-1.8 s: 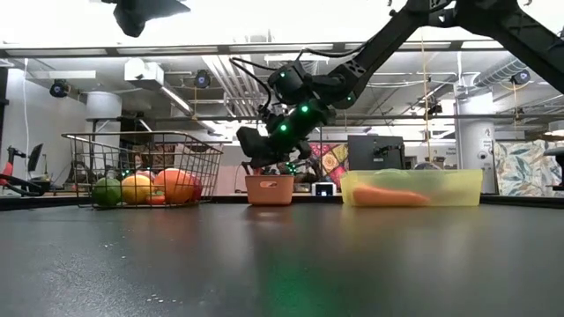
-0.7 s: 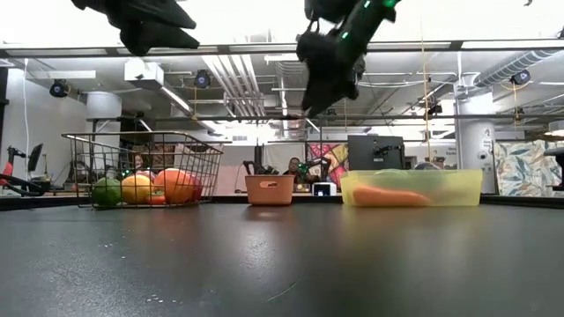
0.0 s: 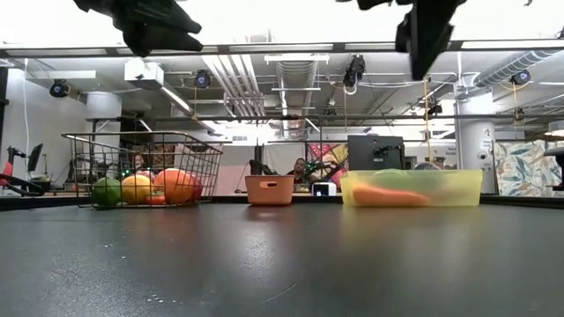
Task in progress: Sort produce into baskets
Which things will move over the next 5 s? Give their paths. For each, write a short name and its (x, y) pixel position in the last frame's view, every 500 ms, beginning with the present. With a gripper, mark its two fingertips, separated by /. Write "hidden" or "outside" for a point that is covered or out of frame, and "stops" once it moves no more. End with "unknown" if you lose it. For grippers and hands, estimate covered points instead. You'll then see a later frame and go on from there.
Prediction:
small black object: hidden hidden hidden hidden hidden hidden (421, 108) (280, 91) (272, 111) (264, 144) (260, 164)
left gripper: (203, 48)/(201, 28) (207, 37)/(204, 19) (208, 35)/(206, 17) (208, 34)/(206, 16) (208, 34)/(207, 17) (208, 34)/(207, 17) (206, 40)/(207, 21) (196, 39)/(197, 22) (194, 39)/(194, 22) stops
right gripper: (414, 77)/(419, 80) (502, 22)/(506, 26) outside outside outside outside (401, 99)/(415, 107) (271, 82)/(278, 90) (267, 104)/(274, 111) (260, 135)/(267, 141) (252, 139)/(260, 145)

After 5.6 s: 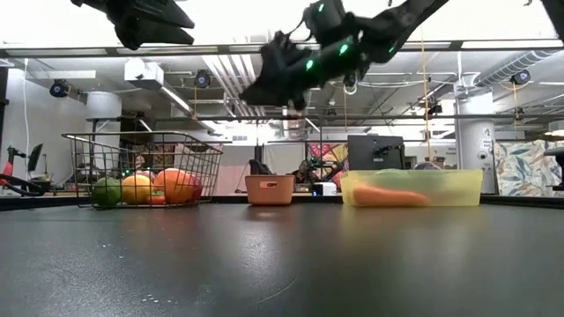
left gripper: (194, 41)/(194, 26) (215, 23)/(216, 10) (195, 20)/(189, 4) (156, 41)/(147, 20) (145, 60)/(137, 44) (146, 78)/(142, 67) (147, 88)/(144, 79) stops
right gripper: (240, 96)/(248, 103) (291, 54)/(293, 65) (345, 28)/(341, 39) (391, 16)/(386, 26) (431, 8)/(426, 15) (463, 2)/(460, 4) (461, 22)/(457, 26) (450, 37)/(445, 44) stops

